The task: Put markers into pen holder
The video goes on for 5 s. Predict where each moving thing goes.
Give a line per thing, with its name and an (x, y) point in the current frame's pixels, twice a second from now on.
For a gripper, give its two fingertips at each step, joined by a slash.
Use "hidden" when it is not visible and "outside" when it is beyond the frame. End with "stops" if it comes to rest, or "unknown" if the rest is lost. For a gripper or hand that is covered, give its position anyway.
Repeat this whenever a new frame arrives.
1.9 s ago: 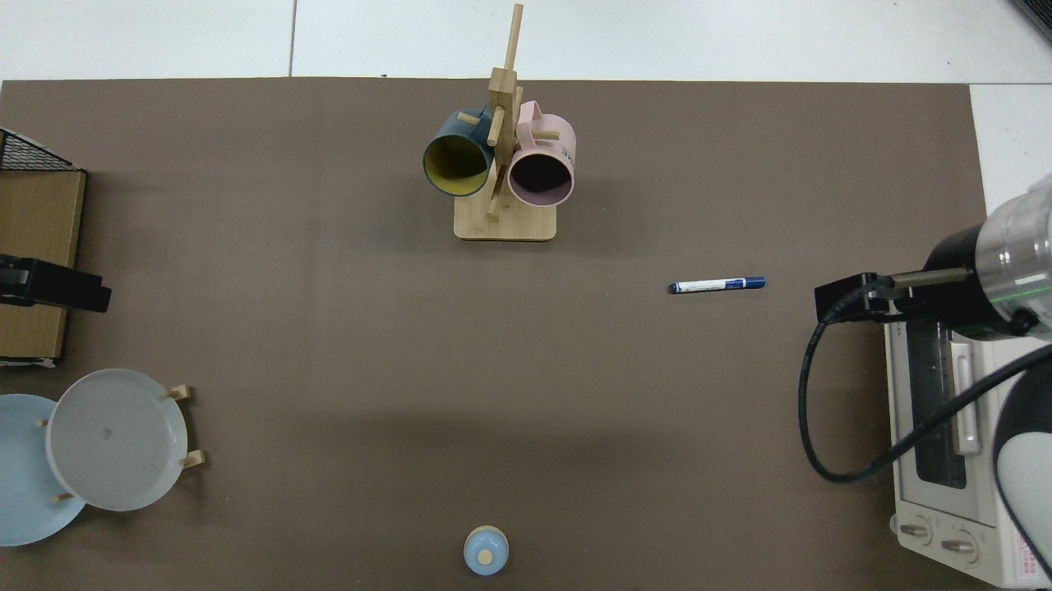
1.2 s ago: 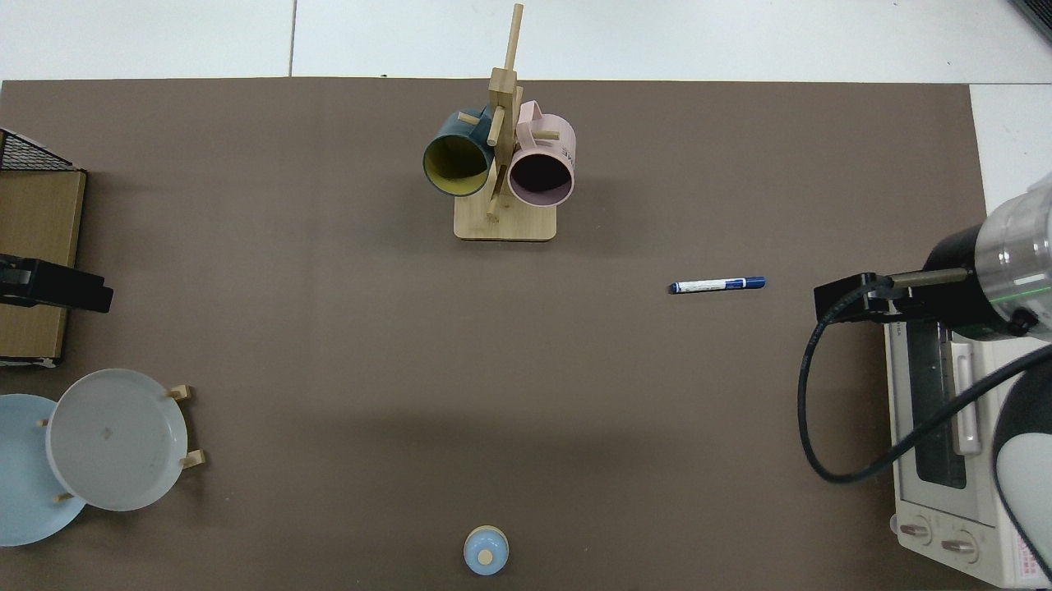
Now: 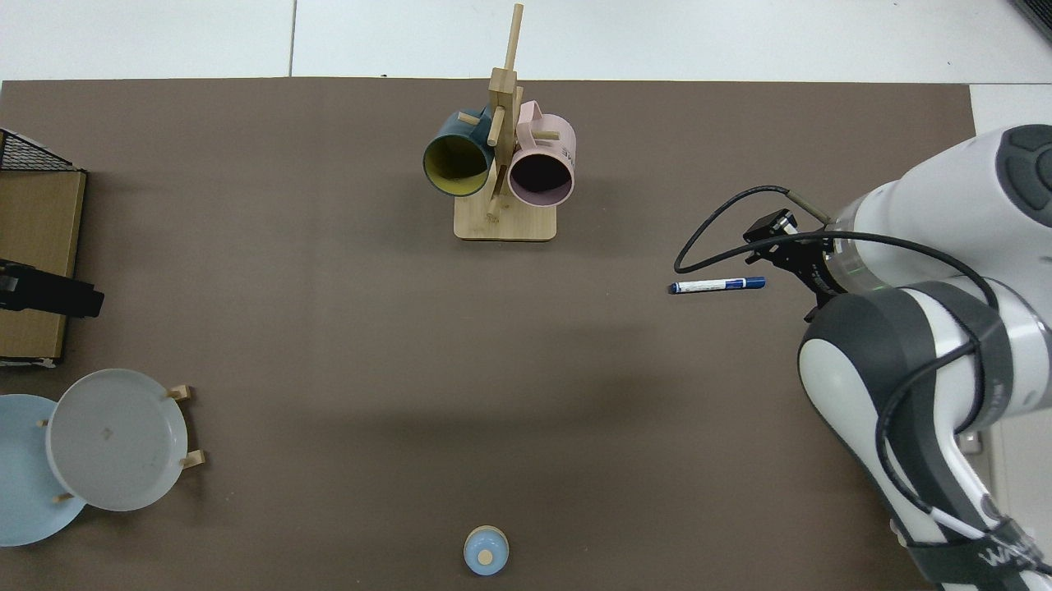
white marker with blue cap: (717, 286) (717, 286) (717, 286) (718, 287) (720, 296) (727, 297) (745, 292) (758, 345) (652, 370) (569, 384) (516, 374)
robot's left gripper: (92, 306)/outside (98, 308)/(4, 288) (98, 316)/(4, 296) (97, 318)/(3, 298) (98, 320)/(4, 300) (98, 320)/(4, 300) (99, 320)/(6, 300) (124, 321)/(31, 297) (213, 343)/(137, 290) (291, 362)/(256, 281) (394, 385)/(371, 298)
robot's right gripper: (811, 314)/(754, 262) (791, 334)/(761, 277) (752, 330)/(732, 277) (756, 322)/(739, 271) (747, 304)/(742, 290) (745, 300)/(742, 291) (775, 291)/(771, 280) (792, 338)/(786, 324) (691, 387)/(686, 372) (619, 382)/(616, 366) (564, 376)/(562, 360)

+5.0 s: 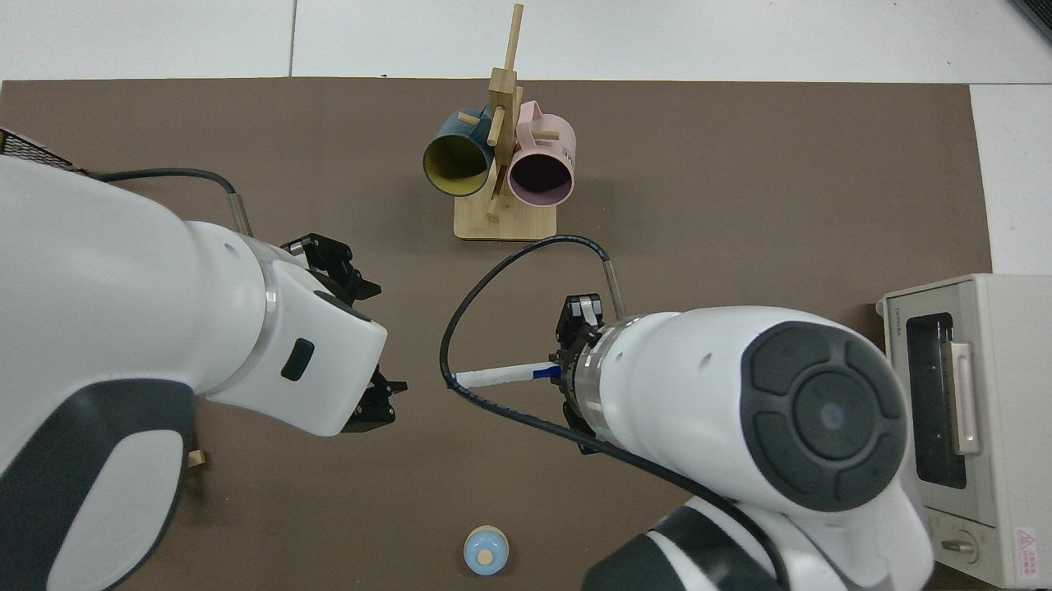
white marker with blue cap: (516, 374) (473, 374) (463, 371) (462, 366) (462, 363) (467, 345) (419, 323) (357, 318) (307, 319) (218, 313) (140, 305)
robot's left gripper: (394, 385)/(370, 298) (439, 401)/(417, 320) (467, 407)/(446, 336) (467, 393)/(453, 346) (464, 373)/(458, 355) (456, 364)/(451, 348) (406, 341)/(399, 325) (333, 347)/(324, 332) (293, 347)/(281, 333) (213, 349)/(200, 335) outside
robot's right gripper: (565, 376)/(563, 360) (524, 379)/(523, 364) (523, 375)/(523, 359) (518, 367)/(518, 352) (517, 365)/(517, 350) (538, 361)/(537, 317) (690, 376)/(654, 293) (780, 377)/(697, 332) (854, 355)/(753, 349) (901, 300)/(800, 301) (899, 300)/(798, 303)

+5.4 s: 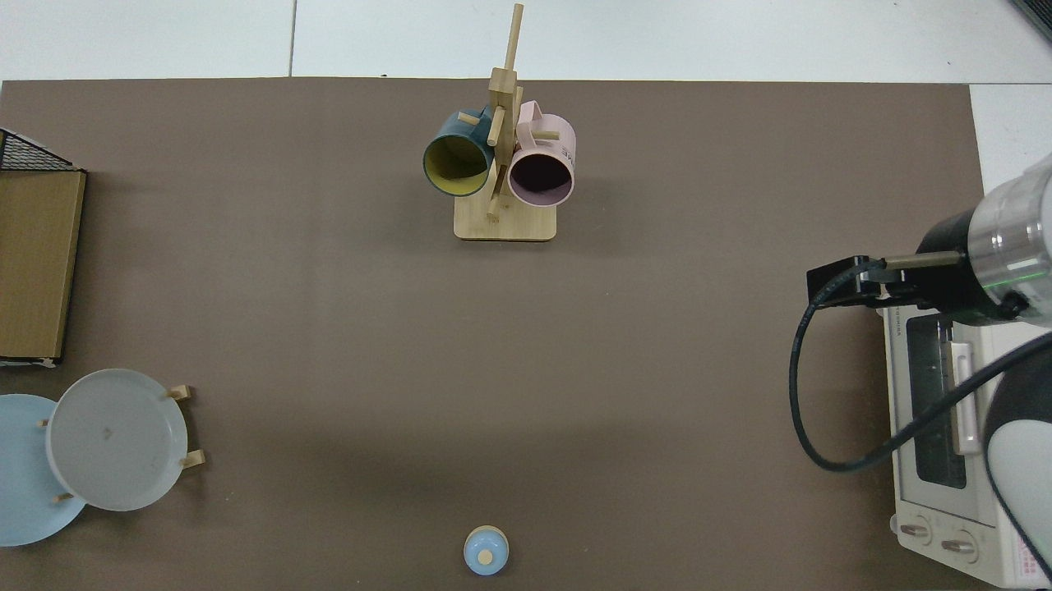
robot's right gripper: (917, 299)/(817, 299) (904, 320)/(806, 314) (899, 321)/(803, 314) (907, 319)/(810, 312) stops

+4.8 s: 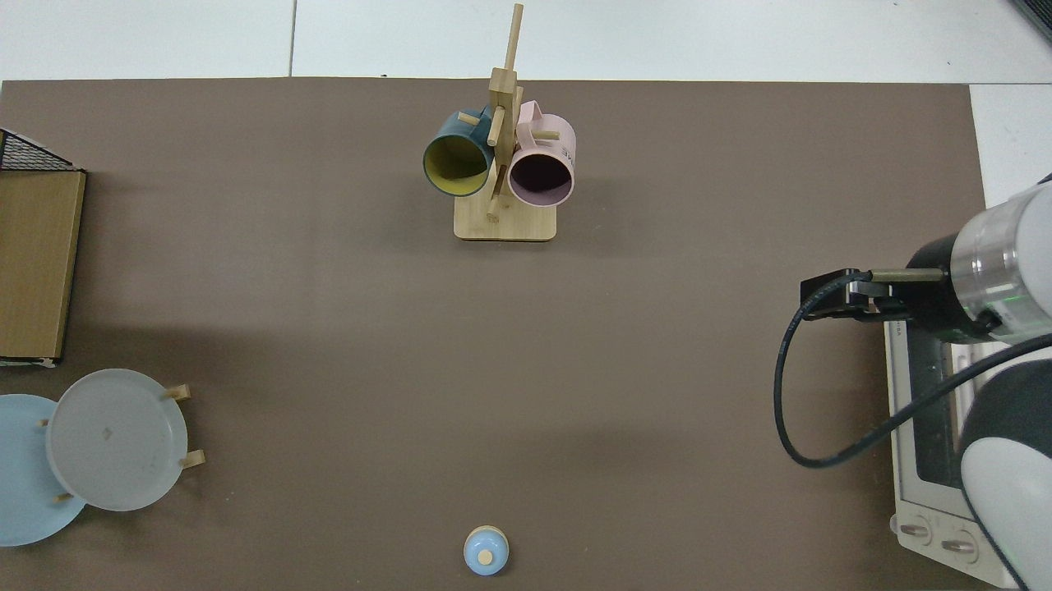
robot's left gripper: outside outside outside outside outside outside (32, 370)/outside (82, 348)/outside (79, 319)/outside (69, 316)/outside (67, 309)/outside

